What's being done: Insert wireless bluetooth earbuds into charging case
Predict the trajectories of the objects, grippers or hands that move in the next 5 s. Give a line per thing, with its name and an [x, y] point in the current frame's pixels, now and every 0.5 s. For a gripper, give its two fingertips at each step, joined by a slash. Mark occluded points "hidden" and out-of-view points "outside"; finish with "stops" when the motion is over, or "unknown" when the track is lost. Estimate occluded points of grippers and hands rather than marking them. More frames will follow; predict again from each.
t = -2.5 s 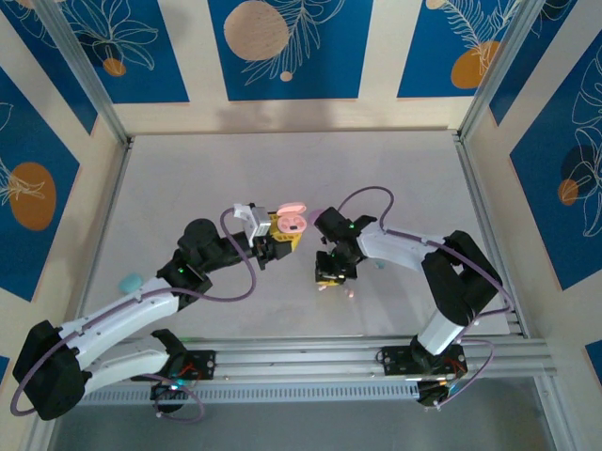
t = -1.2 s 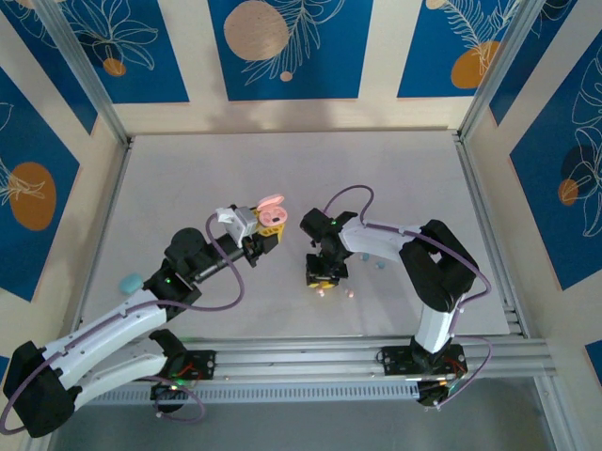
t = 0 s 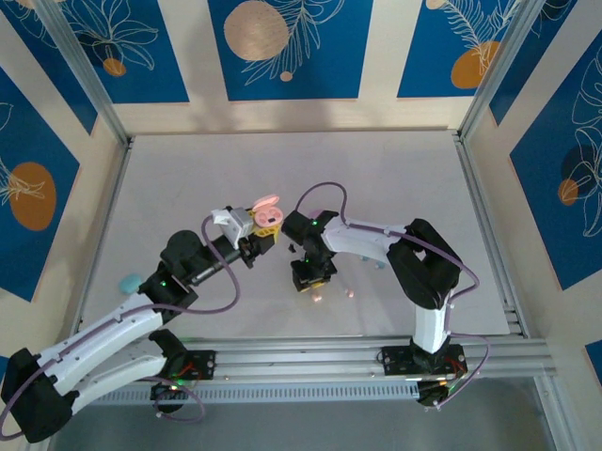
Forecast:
pink charging case: [267, 212] [258, 213] [258, 213] [258, 213] [258, 214] [259, 215] [259, 215] [259, 217] [270, 229] [280, 235] [282, 236]
pink earbud: [317, 298] [317, 298] [317, 298] [317, 298] [318, 298] [319, 299] [313, 288] [306, 253] [308, 230] [293, 234] [287, 235]
robot's left gripper: [268, 213]/[277, 222] [259, 214]/[267, 224] [258, 214]/[267, 224] [258, 214]/[267, 224] [259, 216]/[268, 225] [259, 216]/[268, 226] [259, 216]/[268, 225] [258, 217]/[267, 227] [270, 228]/[278, 239] [284, 233]/[289, 245] [285, 234]/[290, 246]
robot's right gripper: [308, 282]/[318, 279] [308, 283]/[318, 278] [310, 286]/[319, 281] [312, 290]/[320, 286] [315, 290]/[322, 286] [317, 290]/[323, 287] [315, 277]/[319, 277] [305, 240]/[306, 243] [307, 215]/[308, 217] [294, 222]/[296, 223] [291, 222]/[293, 223]

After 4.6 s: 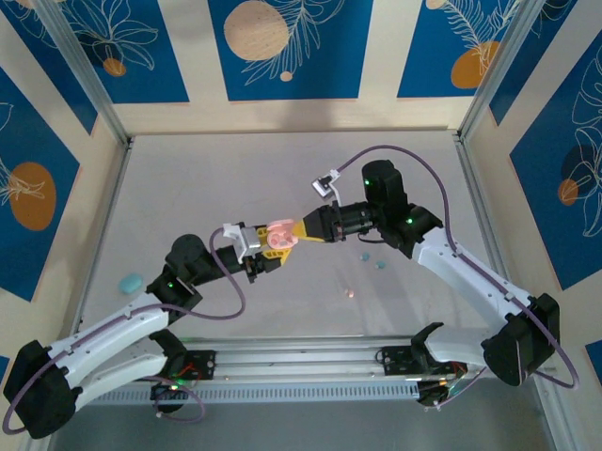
pink charging case: [282, 236] [282, 236] [283, 235] [282, 233] [281, 231] [280, 230] [280, 230] [279, 230] [277, 229] [275, 229] [272, 228]
pink earbud: [290, 235] [287, 235] [286, 237] [286, 236] [286, 235] [285, 233] [284, 233] [283, 233] [282, 232] [280, 232] [277, 231]
pink earbud: [350, 293] [350, 293] [350, 293] [350, 293] [350, 293] [350, 293] [347, 293] [341, 291] [334, 289] stops
robot's left gripper: [284, 233]/[289, 245] [285, 234]/[290, 246] [286, 234]/[290, 245] [286, 234]/[290, 245] [284, 231]/[289, 242] [283, 229]/[289, 240] [283, 229]/[288, 240] [282, 229]/[287, 240] [281, 228]/[286, 239] [274, 227]/[280, 238] [273, 227]/[279, 238]
robot's right gripper: [293, 223]/[295, 224] [291, 222]/[293, 223] [291, 222]/[295, 223] [291, 221]/[297, 221] [347, 223]/[358, 228] [360, 279]/[370, 286] [348, 282]/[359, 287] [328, 276]/[340, 277] [315, 268]/[329, 267] [325, 261]/[340, 263] [325, 273]/[340, 277]

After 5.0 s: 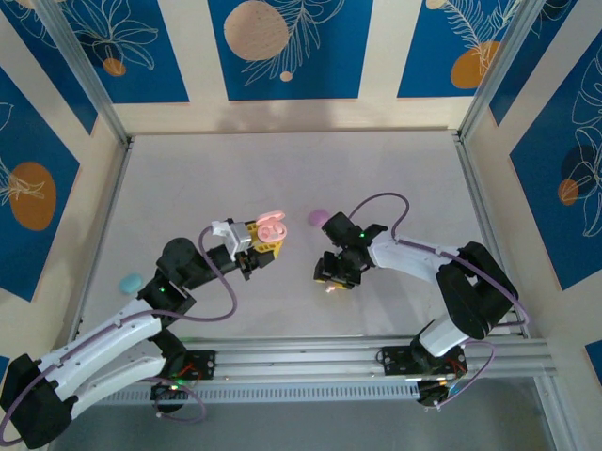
pink earbud: [330, 288] [330, 288] [329, 288] [328, 288] [328, 287] [329, 288] [330, 288] [326, 272] [303, 238] [281, 235] [276, 235]
robot's right gripper: [325, 273]/[340, 277] [327, 277]/[342, 282] [328, 276]/[340, 279] [329, 277]/[339, 278] [326, 272]/[336, 272] [327, 274]/[336, 274] [329, 277]/[336, 276] [328, 261]/[332, 261] [308, 214]/[311, 215] [278, 215]/[281, 215] [277, 215]/[281, 216]

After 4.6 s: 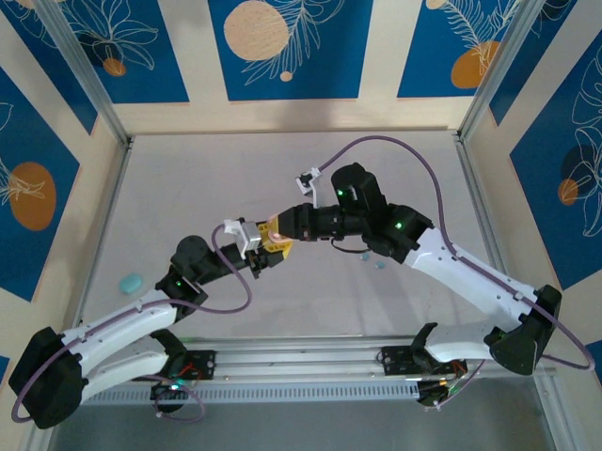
pink charging case: [282, 229] [282, 229] [281, 229] [281, 229] [281, 229] [282, 230] [285, 236] [285, 235] [284, 233] [288, 232] [342, 221]
robot's left gripper: [285, 228]/[290, 239] [285, 228]/[290, 239] [285, 228]/[290, 239] [284, 229]/[290, 239] [283, 228]/[289, 238] [285, 231]/[290, 242] [288, 233]/[292, 245] [288, 231]/[292, 243] [288, 230]/[293, 241] [284, 222]/[294, 245] [270, 214]/[286, 238]
robot's right gripper: [277, 215]/[280, 215] [276, 216]/[281, 216] [276, 215]/[283, 215] [276, 215]/[284, 215] [278, 211]/[286, 211] [296, 204]/[306, 204] [291, 202]/[303, 205] [294, 218]/[305, 223] [284, 221]/[288, 225] [290, 219]/[293, 222] [347, 213]/[350, 218]

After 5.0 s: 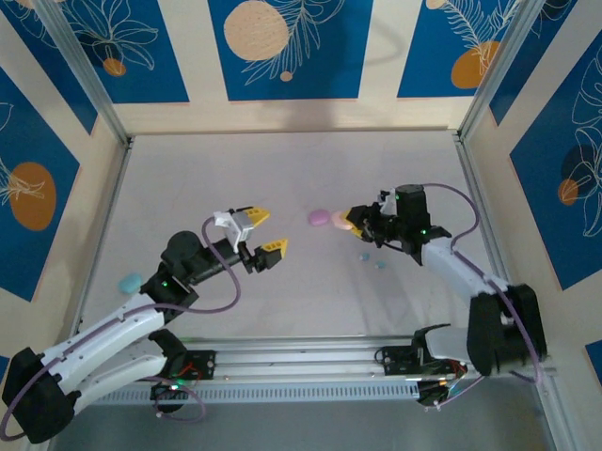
teal charging case: [131, 283] [131, 283] [131, 283] hidden [131, 283] [131, 283] hidden hidden [119, 285] hidden hidden
robot's left gripper: [269, 214]/[286, 238] [264, 210]/[284, 228] [256, 212]/[278, 225] [209, 224]/[234, 220] [151, 264]/[168, 242] [145, 277]/[153, 251] [138, 280]/[142, 254] [135, 288]/[140, 256] [96, 280]/[117, 251] [98, 294]/[118, 267] [107, 292]/[125, 267]
robot's right gripper: [350, 213]/[353, 219] [353, 210]/[357, 216] [350, 212]/[359, 220] [363, 207]/[376, 216] [354, 212]/[368, 218] [355, 226]/[370, 234] [355, 231]/[369, 238] [354, 231]/[369, 239] [352, 233]/[366, 240] [351, 234]/[366, 241] [351, 239]/[366, 245]

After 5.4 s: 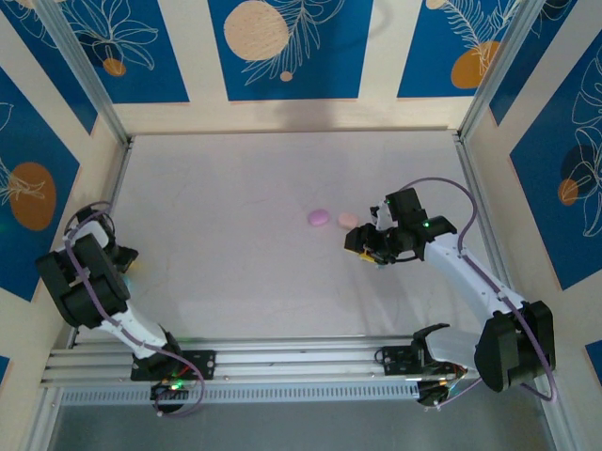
teal charging case: [119, 280] [121, 282] [121, 283] [122, 283] [123, 284] [124, 282] [126, 281] [128, 278] [155, 269] [206, 262] [242, 270]
robot's left gripper: [111, 292]/[128, 268] [117, 298]/[131, 274] [111, 295]/[127, 272] [118, 293]/[130, 274] [125, 293]/[135, 275] [114, 289]/[129, 265] [118, 285]/[130, 267] [123, 288]/[134, 269] [136, 276]/[142, 265] [220, 271]/[230, 261] [261, 283]/[274, 274]

